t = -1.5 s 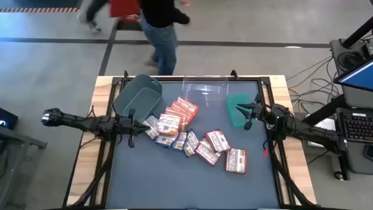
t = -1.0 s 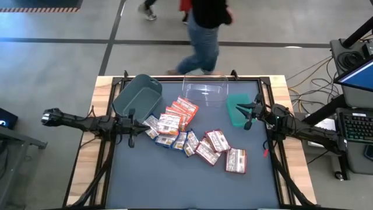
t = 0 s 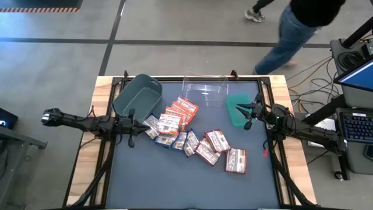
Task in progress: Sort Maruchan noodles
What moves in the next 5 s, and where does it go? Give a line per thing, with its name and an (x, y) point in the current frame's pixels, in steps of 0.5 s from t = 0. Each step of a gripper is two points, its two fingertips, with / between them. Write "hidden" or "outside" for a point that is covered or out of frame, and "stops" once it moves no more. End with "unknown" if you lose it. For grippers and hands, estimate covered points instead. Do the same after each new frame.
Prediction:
robot's left gripper: (151, 128)/(151, 128) (151, 128)/(151, 128) (151, 128)/(151, 128) (149, 124)/(149, 124) (147, 121)/(147, 121) (151, 122)/(151, 122) (148, 112)/(148, 112) (155, 113)/(155, 113) (155, 109)/(155, 109) (150, 101)/(150, 101) (151, 102)/(151, 102)
robot's right gripper: (234, 109)/(235, 107) (234, 109)/(235, 107) (234, 109)/(235, 107) (234, 109)/(235, 107) (233, 110)/(234, 110) (235, 107)/(235, 106) (233, 96)/(233, 95) (222, 102)/(222, 100) (216, 107)/(217, 106) (217, 121)/(218, 120) (212, 141)/(218, 136)

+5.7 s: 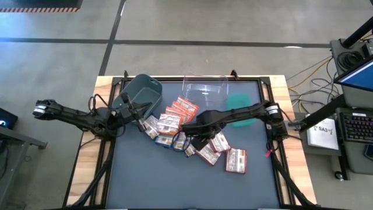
robot's left gripper: (153, 103)/(153, 103) (153, 104)/(153, 104) (158, 107)/(158, 107) (170, 116)/(170, 116) (173, 114)/(173, 114) (161, 104)/(161, 104) (155, 102)/(155, 102) stops
robot's right gripper: (206, 140)/(212, 135) (201, 132)/(206, 126) (194, 118)/(195, 116) (207, 128)/(208, 128) (208, 140)/(211, 137) (207, 142)/(208, 141) (203, 146)/(207, 142) (206, 142)/(212, 137) (212, 143)/(217, 138) (215, 140)/(215, 140) (210, 126)/(210, 126)

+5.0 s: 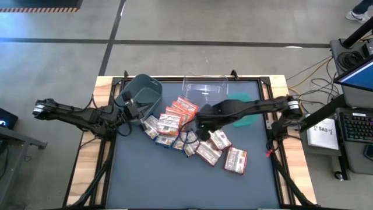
dark red noodle packet: (220, 139) (220, 139) (221, 139) (223, 138) (218, 134) (210, 127) (210, 124) (210, 121) stops
robot's right gripper: (210, 126)/(210, 126) (207, 134)/(212, 129) (213, 144)/(218, 138) (214, 143)/(218, 138) (215, 138)/(215, 138) (206, 123)/(206, 123) (207, 91)/(207, 91) (211, 110)/(212, 110) (210, 121)/(217, 118) (213, 120)/(219, 117) (210, 121)/(215, 118)

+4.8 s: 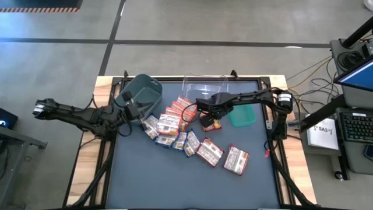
dark red noodle packet: (210, 120) (210, 120) (207, 121) (207, 121) (207, 121) (202, 122) (200, 122) stops
robot's left gripper: (154, 103)/(154, 103) (155, 103)/(155, 103) (155, 103)/(155, 103) (158, 105)/(158, 105) (160, 106)/(160, 106) (160, 106)/(160, 106) (161, 106)/(161, 106) (161, 106)/(161, 106) (161, 106)/(161, 106) (177, 118)/(177, 118) (196, 123)/(196, 123)
robot's right gripper: (211, 121)/(217, 117) (211, 120)/(211, 120) (209, 119)/(209, 119) (215, 123)/(216, 122) (210, 121)/(217, 118) (201, 124)/(209, 120) (201, 122)/(203, 121) (201, 119)/(201, 119) (204, 118)/(204, 118) (209, 122)/(209, 122) (210, 120)/(212, 119)

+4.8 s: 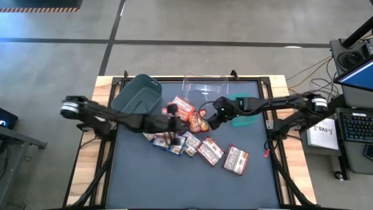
dark red noodle packet: (199, 121) (199, 121) (199, 121) (199, 121) (197, 120) (198, 119) (203, 108) (207, 91) (203, 89) (199, 87) (198, 88)
robot's left gripper: (192, 123)/(192, 123) (195, 124)/(195, 125) (190, 125)/(190, 125) (189, 126)/(189, 126) (188, 127)/(188, 127) (189, 126)/(189, 126) (185, 114)/(185, 114) (169, 108)/(169, 108) (165, 105)/(165, 105) stops
robot's right gripper: (211, 121)/(212, 120) (208, 123)/(213, 120) (203, 125)/(210, 121) (201, 125)/(208, 121) (194, 125)/(199, 122) (197, 123)/(199, 122) (202, 113)/(205, 112) (209, 87)/(212, 86) (204, 84)/(207, 83) (197, 87)/(201, 86) (196, 89)/(200, 88)

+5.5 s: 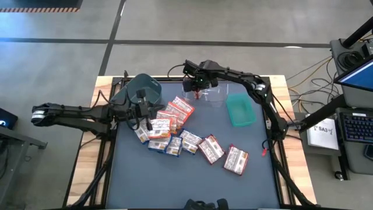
dark red noodle packet: (198, 89) (197, 90) (196, 91) (194, 91) (191, 91) (190, 91) (189, 91) stops
robot's left gripper: (165, 106)/(165, 106) (165, 106)/(165, 106) (165, 106)/(165, 106) (165, 106)/(165, 106) (165, 106)/(165, 106) (165, 106)/(165, 106) (165, 106)/(165, 106) (165, 106)/(165, 106) (165, 107)/(165, 107) (165, 108)/(165, 108) (172, 121)/(172, 121)
robot's right gripper: (196, 89)/(200, 89) (195, 89)/(202, 88) (193, 89)/(199, 88) (194, 88)/(197, 88) (190, 86)/(194, 85) (186, 85)/(192, 85) (184, 85)/(190, 84) (186, 85)/(192, 83) (182, 101)/(187, 95) (184, 121)/(187, 114) (196, 126)/(196, 118)

